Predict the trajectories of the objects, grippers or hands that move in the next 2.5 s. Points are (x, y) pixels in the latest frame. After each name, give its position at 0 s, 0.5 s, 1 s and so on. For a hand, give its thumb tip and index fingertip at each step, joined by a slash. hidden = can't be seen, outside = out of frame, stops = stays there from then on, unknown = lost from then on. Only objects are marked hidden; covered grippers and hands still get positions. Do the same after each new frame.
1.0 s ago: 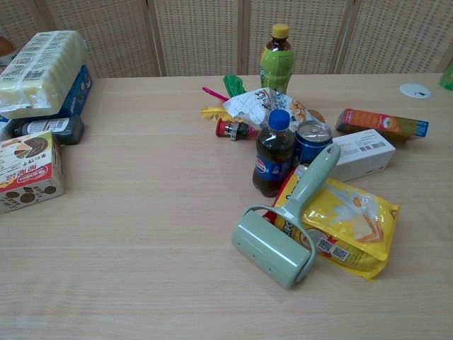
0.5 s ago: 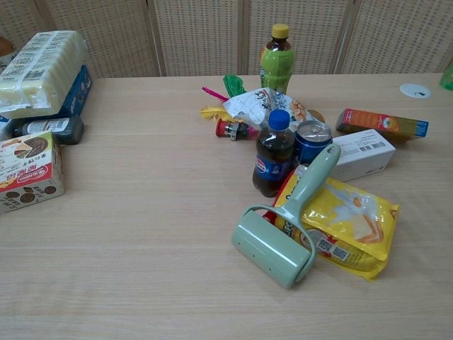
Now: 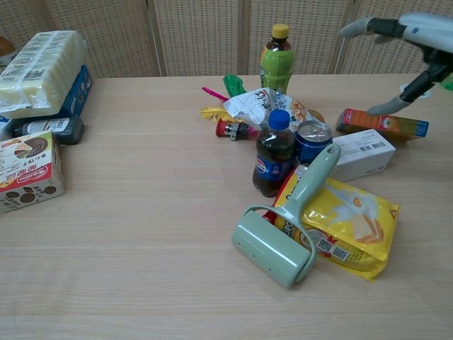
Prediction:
white and clear snack bag: (271, 112) (271, 112) (269, 112) (268, 111) (279, 123) (289, 103)
small Pepsi bottle: (274, 154) (274, 154) (253, 151) (248, 149) (258, 174) (239, 198)
mint green lint roller: (285, 227) (285, 227) (285, 227) (285, 227) (285, 227) (265, 273)
five-fingered robot hand: (368, 112)/(340, 34) (300, 131)/(271, 63) (270, 125)/(242, 81) (262, 125)/(237, 82) (260, 139)/(249, 106) (263, 107)/(260, 72)

